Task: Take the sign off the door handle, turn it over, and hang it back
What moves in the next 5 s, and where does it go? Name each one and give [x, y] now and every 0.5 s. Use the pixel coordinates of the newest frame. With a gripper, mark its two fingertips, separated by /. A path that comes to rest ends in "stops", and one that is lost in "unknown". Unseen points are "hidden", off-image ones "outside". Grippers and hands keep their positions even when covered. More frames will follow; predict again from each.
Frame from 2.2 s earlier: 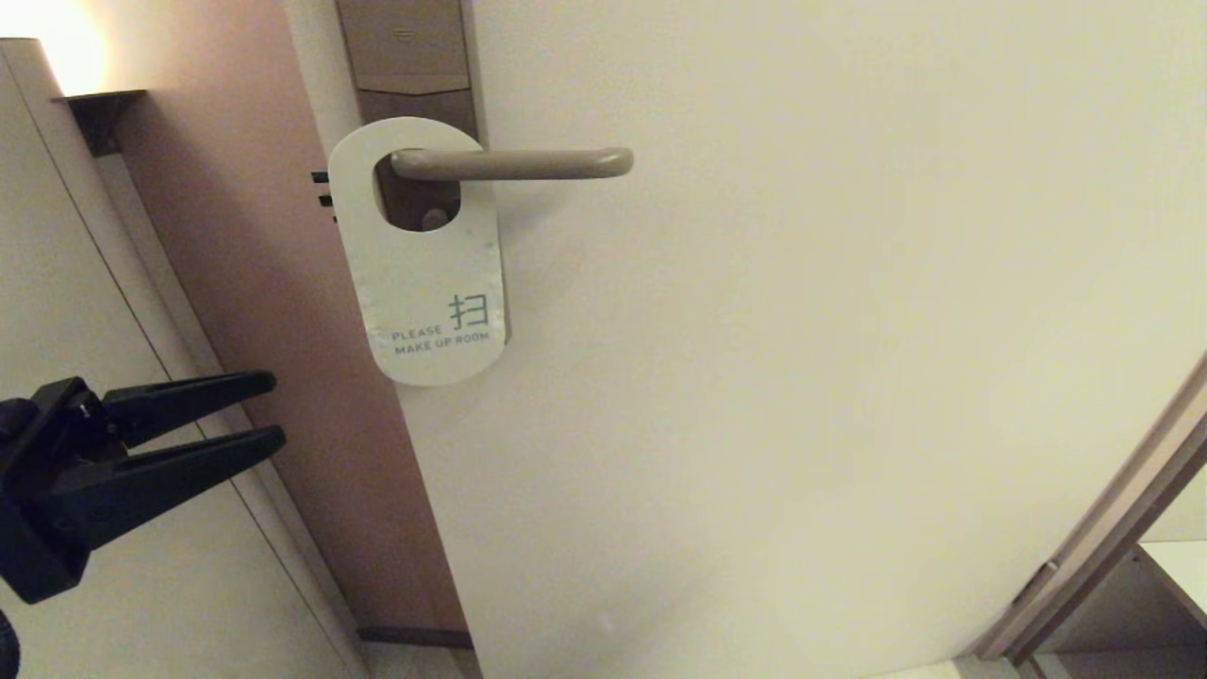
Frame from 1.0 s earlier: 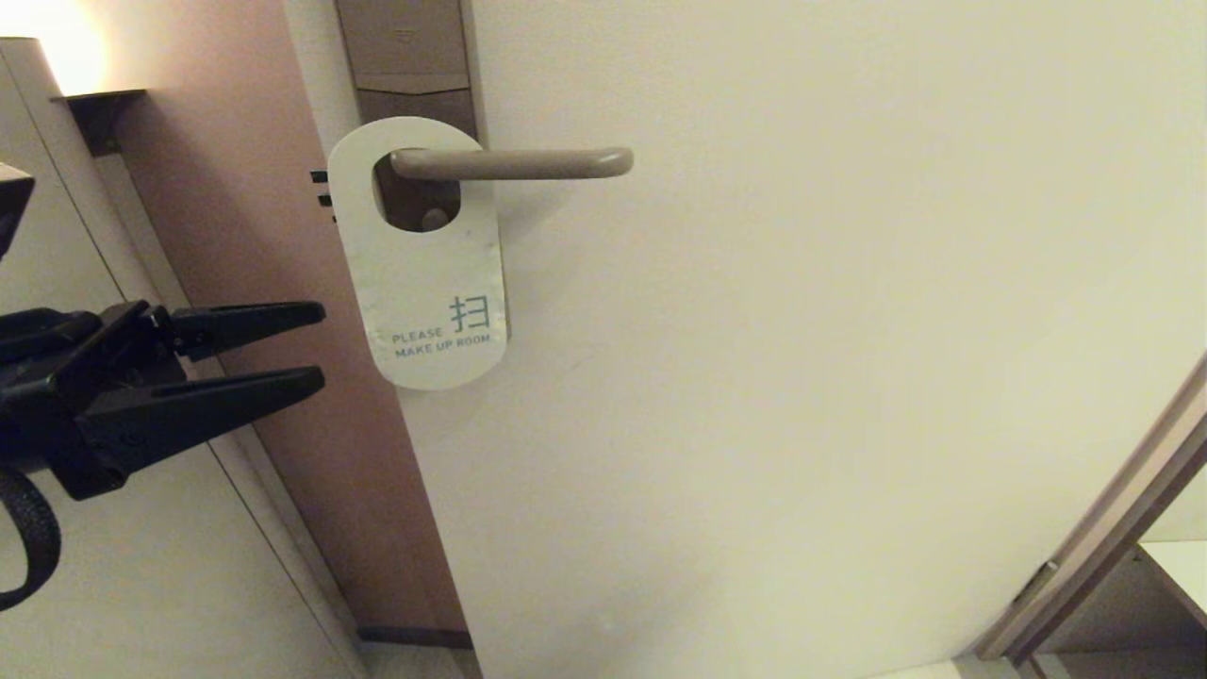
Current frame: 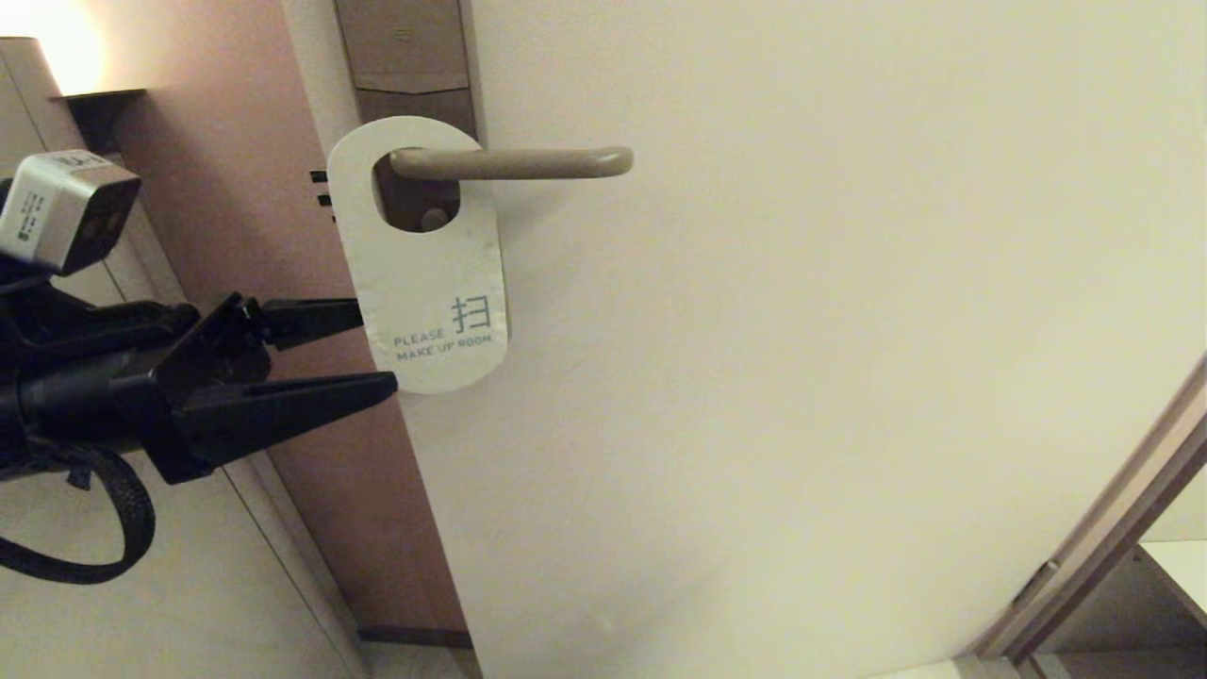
white door hanger sign: [419, 255] [419, 255] [419, 255] [419, 255] [419, 255] [419, 256] [418, 259] [418, 246] [439, 234] [442, 244] [445, 255]
robot's left gripper: [390, 308]/[390, 376] [419, 294]/[421, 360] [422, 290]/[440, 342] [427, 285]/[446, 334] [436, 285]/[456, 336] [447, 293]/[456, 316] [448, 297]/[449, 298] [453, 283]/[454, 284] [470, 272]/[471, 273] [466, 273]/[469, 274] [474, 283]/[476, 284]

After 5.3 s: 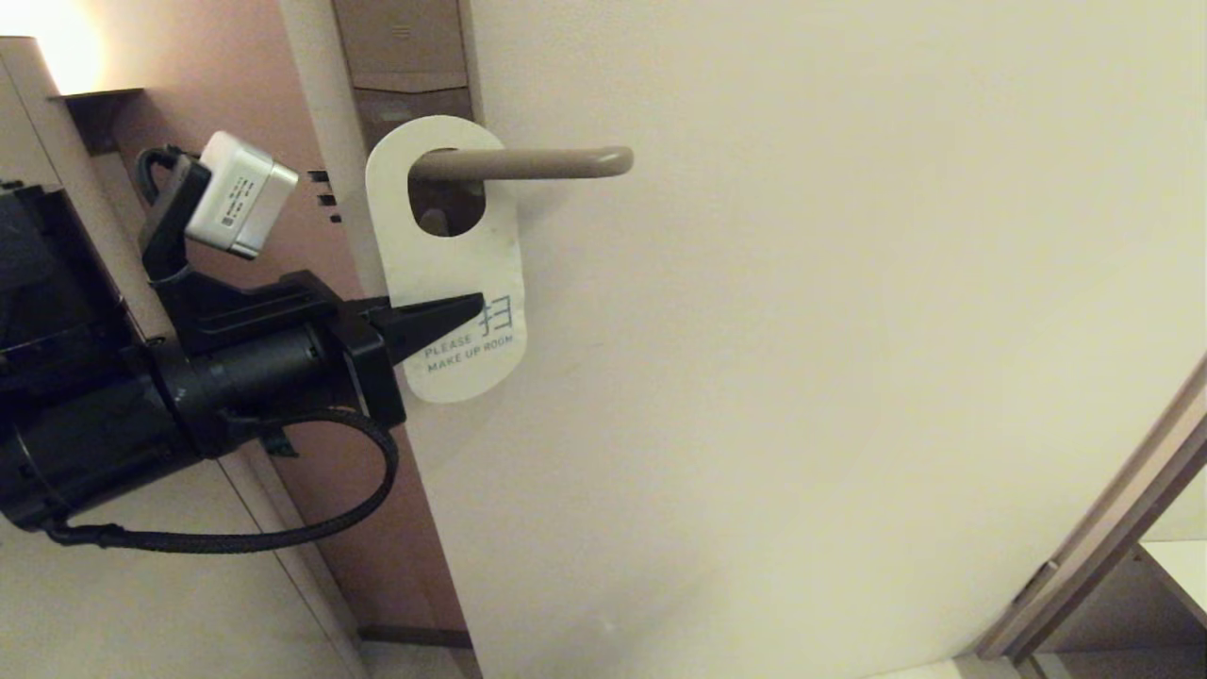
white door hanger sign: [447, 260] [459, 254] [500, 245] [519, 249] [542, 241] [560, 232] [567, 231] [571, 232] [575, 234] [563, 258] [573, 257]
robot's left gripper: [476, 300]/[478, 301] [487, 298]/[490, 300] [523, 289]/[526, 291] [534, 289]/[537, 291] [551, 286]/[554, 287] [571, 281]/[574, 282] [592, 268]/[596, 269] [607, 275]/[611, 277] [610, 277]/[614, 279] [590, 307]/[594, 309] [596, 305]/[600, 307]

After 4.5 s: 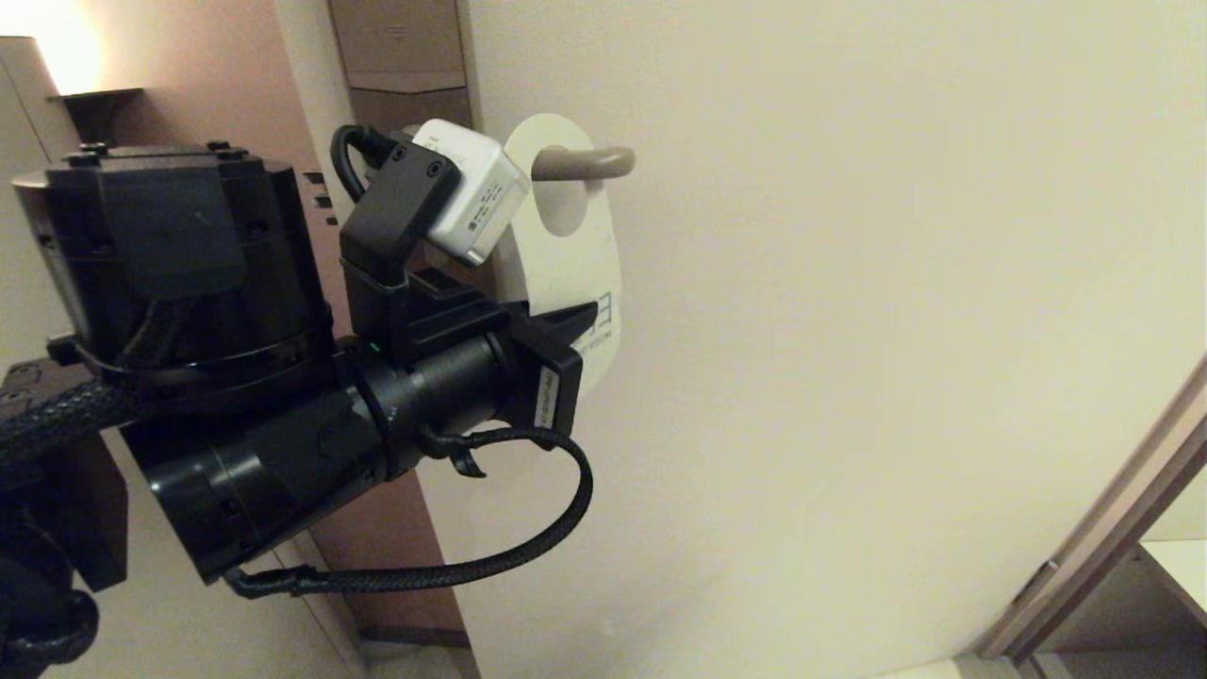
white door hanger sign: [562, 260] [574, 255] [583, 234] [607, 242] [628, 247] [708, 283] [800, 347] [712, 353] [641, 360] [679, 375] [715, 389]
robot's left gripper: [590, 307]/[593, 309] [596, 305]/[600, 307] [609, 280]/[613, 282] [613, 279]/[617, 281] [626, 285]/[630, 287] [697, 330]/[701, 333] [773, 404]/[777, 408] [735, 444]/[739, 449] [645, 416]/[647, 420] [695, 429]/[698, 433] [720, 442]/[722, 446]

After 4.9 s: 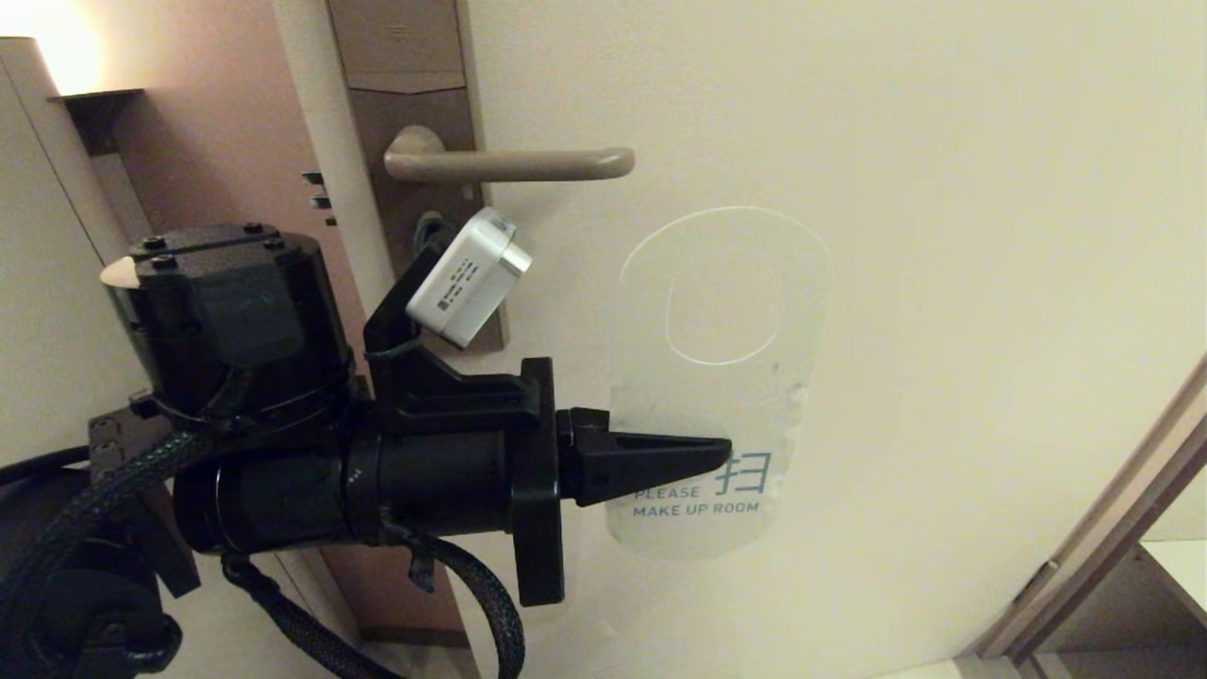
white door hanger sign: [713, 389] [732, 392] [751, 396] [770, 399] [783, 384] [796, 369] [806, 361] [810, 360] [812, 354] stops
robot's left gripper: [719, 441]/[721, 445] [730, 451]/[733, 455] [746, 443]/[748, 447] [767, 454]/[770, 459] [790, 416]/[793, 420] [799, 425]/[803, 428] [808, 414]/[812, 418] [811, 412]/[814, 416] [815, 407]/[818, 410] stops
robot's right gripper: outside outside outside outside/[958, 592] outside/[863, 545] [868, 647]/[812, 475] [825, 626]/[778, 460] [810, 656]/[758, 470] [804, 633]/[754, 451] [784, 605]/[741, 434] [770, 561]/[742, 445]

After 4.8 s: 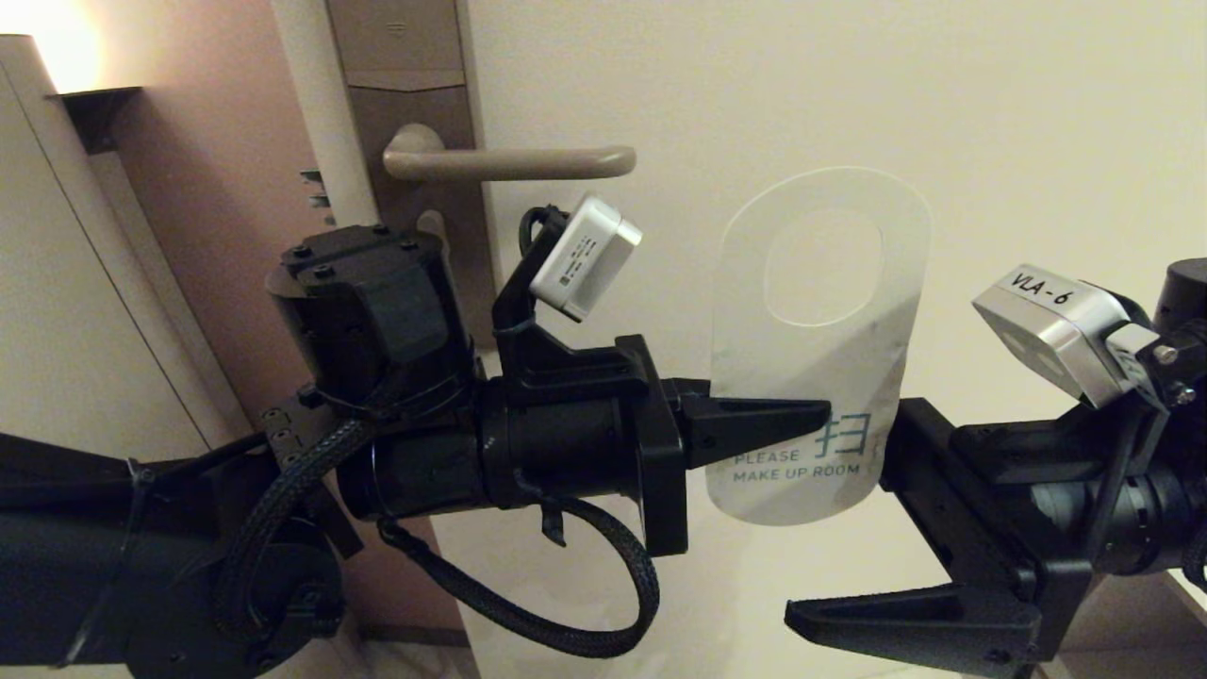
white door hanger sign: [817, 351] [825, 364] [833, 378] [842, 391] [852, 395] [863, 400] [880, 406] [897, 414] [915, 421] [929, 432] [927, 424]
robot's left gripper: [816, 405]/[820, 409] [832, 413]/[835, 416] [834, 415]/[838, 419] [827, 405]/[858, 436] [805, 382]/[891, 472] [778, 378]/[886, 490] [746, 404]/[858, 553] [697, 431]/[796, 613] [632, 439]/[685, 560] [573, 430]/[574, 433] [449, 432]/[449, 434]
robot's right gripper: [781, 601]/[740, 435] [755, 501]/[748, 474] [755, 493]/[753, 488] [767, 510]/[765, 505] [774, 513]/[772, 507] [781, 517]/[779, 511] [788, 508]/[786, 503] [801, 515]/[800, 509] [821, 533]/[819, 527] [834, 539]/[833, 534] [834, 517]/[833, 512]

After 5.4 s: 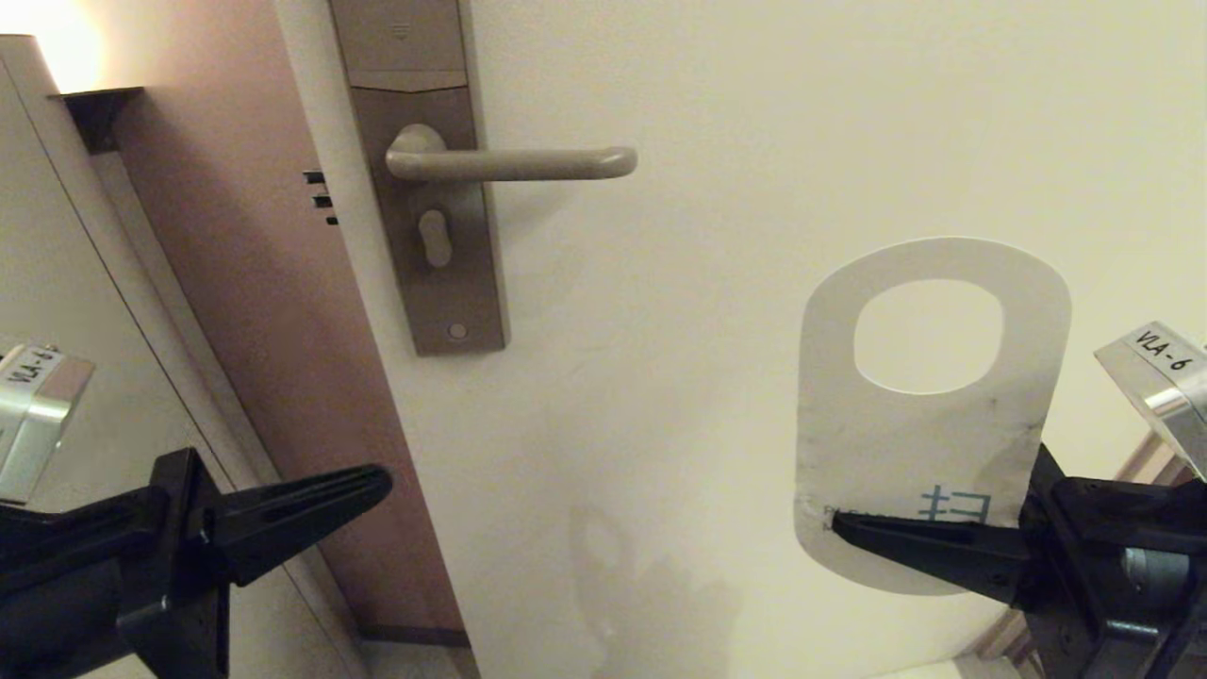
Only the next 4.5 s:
white door hanger sign: [926, 419] [939, 407] [957, 401] [975, 403] [990, 414] [992, 424] [994, 423] [998, 410] [1007, 341] [1009, 306]
robot's left gripper: [383, 472]/[384, 474] [291, 502]/[292, 504] [222, 576]/[224, 577] outside outside outside stops
robot's right gripper: [835, 510]/[835, 505] [843, 487]/[844, 483] [860, 480]/[860, 476] [873, 480]/[874, 476] [887, 489]/[888, 485] [888, 496]/[888, 492] [888, 504]/[889, 500] [891, 498]/[892, 494] [897, 409]/[898, 406] [894, 391]/[895, 390]

